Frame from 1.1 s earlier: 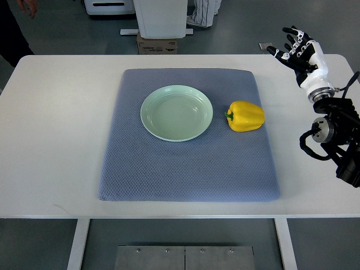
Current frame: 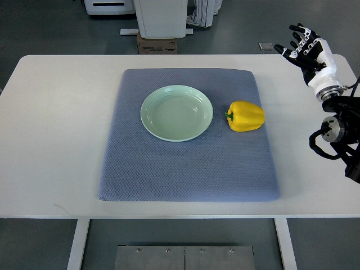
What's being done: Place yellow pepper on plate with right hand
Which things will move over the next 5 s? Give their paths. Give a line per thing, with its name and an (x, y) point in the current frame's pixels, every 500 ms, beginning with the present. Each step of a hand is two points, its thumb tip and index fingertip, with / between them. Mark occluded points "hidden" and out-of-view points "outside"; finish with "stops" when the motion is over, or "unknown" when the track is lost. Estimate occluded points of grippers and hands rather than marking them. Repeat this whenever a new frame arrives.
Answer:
five-fingered robot hand: (274, 46)/(289, 27) (263, 62)/(272, 37) (260, 84)/(259, 57) (271, 105)/(262, 79) (262, 112)/(252, 88) (250, 117)/(241, 92) (241, 120)/(232, 96) (238, 125)/(229, 100) (237, 130)/(229, 106) (235, 128)/(229, 109) (229, 119)/(225, 103)

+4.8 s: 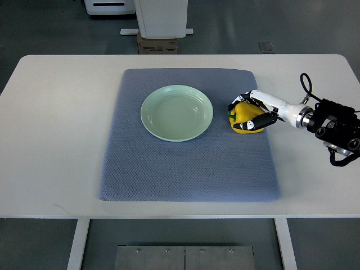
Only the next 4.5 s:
yellow bell pepper: (247, 118) (238, 99) (228, 81) (184, 84) (198, 90) (195, 97) (193, 104) (190, 107) stops
five-fingered robot hand: (233, 126)/(228, 110) (223, 108)/(218, 91) (213, 89)/(208, 72) (168, 93)/(162, 75) (181, 98)/(178, 81) (180, 104)/(176, 88) (178, 108)/(175, 90) (180, 102)/(177, 77) (188, 94)/(189, 68) (218, 67)/(227, 48)

